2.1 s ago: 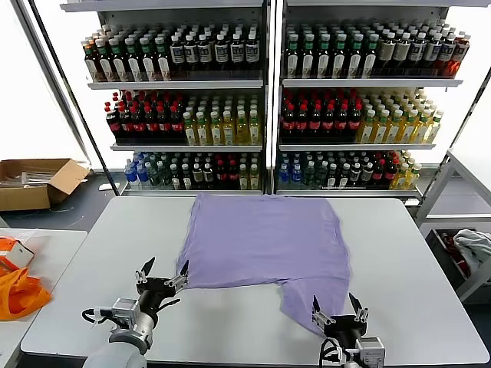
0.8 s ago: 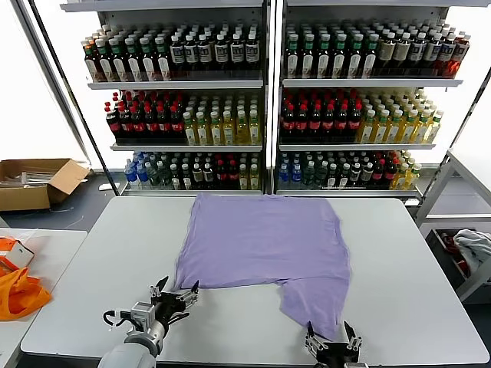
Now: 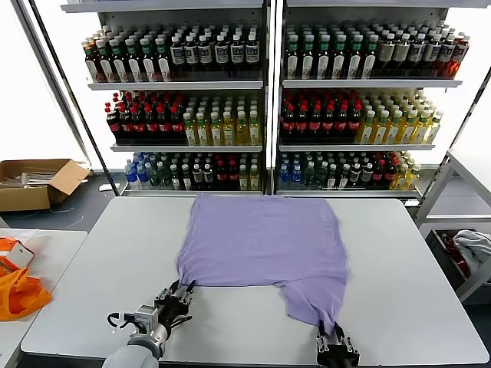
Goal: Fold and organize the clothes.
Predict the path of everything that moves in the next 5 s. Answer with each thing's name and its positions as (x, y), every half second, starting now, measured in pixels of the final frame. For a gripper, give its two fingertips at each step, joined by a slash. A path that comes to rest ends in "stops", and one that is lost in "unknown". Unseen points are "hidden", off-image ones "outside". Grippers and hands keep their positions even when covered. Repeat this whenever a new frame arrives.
purple T-shirt: (269, 248) (269, 247) (265, 239) (264, 231) (263, 228) (263, 228) (263, 228) (263, 228) (263, 228) (264, 228) (266, 232)
robot's left gripper: (184, 284)/(189, 284) (187, 276)/(189, 276) (186, 253)/(187, 253) (191, 234)/(192, 235) (196, 226)/(203, 227) (186, 228)/(208, 230) (184, 235)/(210, 239) (180, 236)/(207, 239) (175, 239)/(197, 241) (187, 245)/(193, 245) (190, 248)/(192, 248)
robot's right gripper: (333, 323)/(327, 322) (334, 299)/(332, 298) (341, 256)/(339, 256) (336, 229)/(334, 229) (330, 218)/(321, 219) (346, 223)/(320, 223) (363, 243)/(333, 242) (362, 255)/(332, 252) (352, 261)/(330, 258) (339, 265)/(335, 264) (345, 262)/(343, 261)

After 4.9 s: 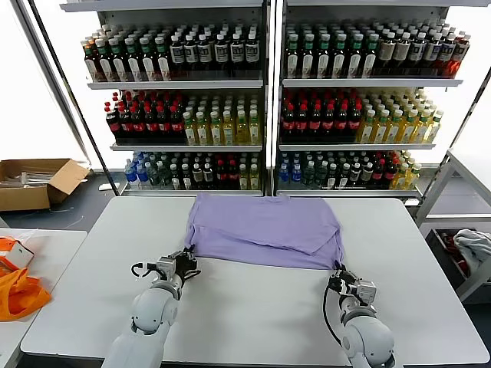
purple T-shirt: (265, 230) (269, 239) (272, 270) (270, 285) stops
robot's left gripper: (191, 247)/(192, 247) (189, 256)/(191, 256) (180, 305)/(182, 305) (174, 327)/(191, 329) (162, 308)/(195, 312) (158, 273)/(190, 278) (164, 246)/(192, 251) (167, 237)/(193, 242) (172, 242)/(198, 247) (179, 245)/(193, 248) (188, 251)/(190, 251)
robot's right gripper: (344, 262)/(341, 262) (355, 279)/(353, 279) (374, 317)/(366, 316) (386, 320)/(355, 317) (389, 293)/(353, 289) (366, 234)/(336, 238) (331, 211)/(307, 219) (325, 205)/(302, 210) (318, 211)/(296, 215) (314, 219)/(295, 222) (309, 226)/(303, 228)

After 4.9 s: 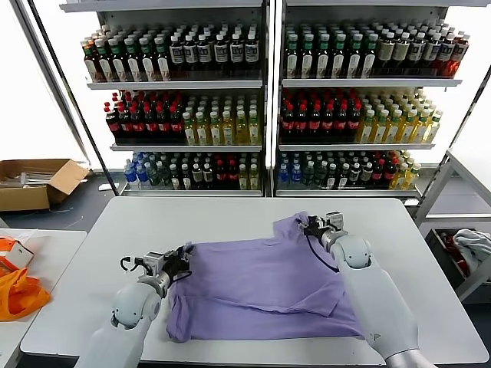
purple T-shirt: (270, 285) (270, 285) (270, 282) (270, 286) (269, 292) (269, 297) (268, 303) stops
robot's left gripper: (187, 250)/(189, 251) (192, 249)/(194, 249) (188, 237)/(189, 237) (184, 238)/(186, 239) (182, 248)/(184, 249) (182, 266)/(183, 266) (179, 277)/(180, 277) (180, 278)/(183, 279) (165, 268)/(186, 273) (150, 274)/(181, 279) (163, 288)/(182, 288)
robot's right gripper: (309, 225)/(301, 227) (310, 224)/(308, 225) (312, 208)/(310, 208) (323, 217)/(321, 217) (336, 237)/(335, 238) (341, 259)/(339, 259) (339, 275)/(337, 275) (339, 286)/(336, 286) (352, 283)/(333, 287) (366, 267)/(334, 273) (368, 258)/(334, 263)

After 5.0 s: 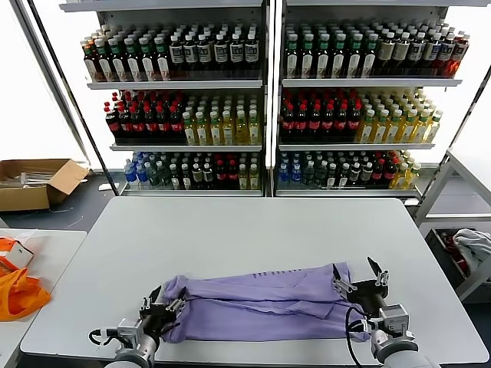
purple T-shirt: (267, 306) (269, 306) (231, 301) (186, 294) (130, 286) (152, 289) (158, 290) (164, 291) stops
robot's left gripper: (163, 288)/(182, 288) (179, 296)/(182, 296) (166, 290)/(168, 290) (89, 267)/(91, 267) (50, 245)/(53, 245) (128, 260)/(129, 260) (174, 263)/(176, 263) (189, 265)/(191, 266) (196, 268)/(204, 270) (208, 264)/(231, 261) (145, 251)/(174, 245)
robot's right gripper: (368, 258)/(334, 263) (368, 252)/(334, 257) (366, 245)/(333, 251) (365, 236)/(332, 241) (365, 235)/(331, 241) (371, 239)/(335, 245) (375, 249)/(337, 255) (374, 255)/(336, 261) (367, 255)/(331, 262) (356, 252)/(322, 259) (348, 248)/(314, 256)

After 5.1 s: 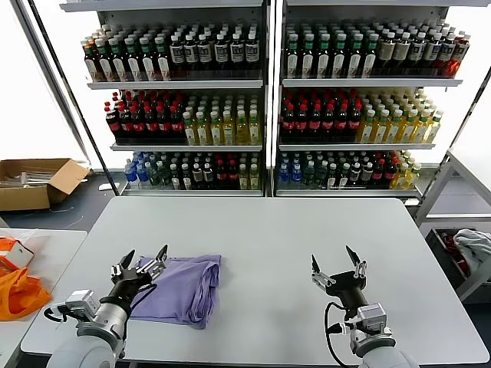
purple T-shirt: (168, 291) (168, 291) (168, 291) (169, 291) (170, 291) (142, 283) (115, 275) (87, 268) (118, 277) (149, 286) (168, 291)
robot's left gripper: (135, 251)/(165, 246) (118, 265)/(149, 262) (114, 274)/(144, 271) (119, 280)/(144, 276) (134, 280)/(141, 279) (128, 279)/(130, 279) (52, 242)/(55, 241) (83, 232)/(86, 233) (160, 269)/(162, 270) (186, 260)/(198, 261) (167, 257)/(196, 255)
robot's right gripper: (347, 249)/(314, 256) (351, 250)/(317, 258) (353, 252)/(319, 260) (352, 253)/(318, 260) (352, 252)/(319, 260) (356, 251)/(322, 258) (352, 251)/(319, 258) (361, 254)/(327, 260) (363, 259)/(329, 264) (353, 262)/(320, 267) (311, 264)/(281, 266)

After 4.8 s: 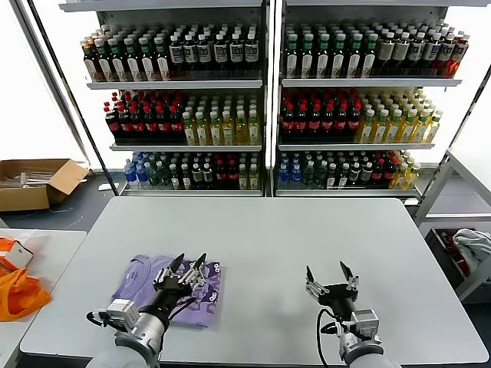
purple T-shirt: (168, 291) (168, 291) (168, 291) (168, 291) (168, 291) (169, 290) (195, 285) (237, 276) (273, 268) stops
robot's left gripper: (182, 256)/(204, 256) (150, 261)/(182, 257) (136, 268)/(170, 263) (129, 269)/(163, 264) (130, 271)/(163, 266) (131, 271)/(165, 265) (131, 271)/(164, 265) (139, 270)/(172, 264) (145, 274)/(178, 268) (149, 276)/(182, 271) (151, 277)/(183, 272)
robot's right gripper: (336, 264)/(304, 267) (274, 269)/(246, 270) (246, 280)/(218, 282) (236, 284)/(208, 286) (227, 285)/(203, 287) (216, 285)/(209, 286) (227, 281)/(225, 281) (289, 267)/(287, 267) (325, 254)/(317, 257) (312, 254)/(286, 264) (313, 271)/(283, 281)

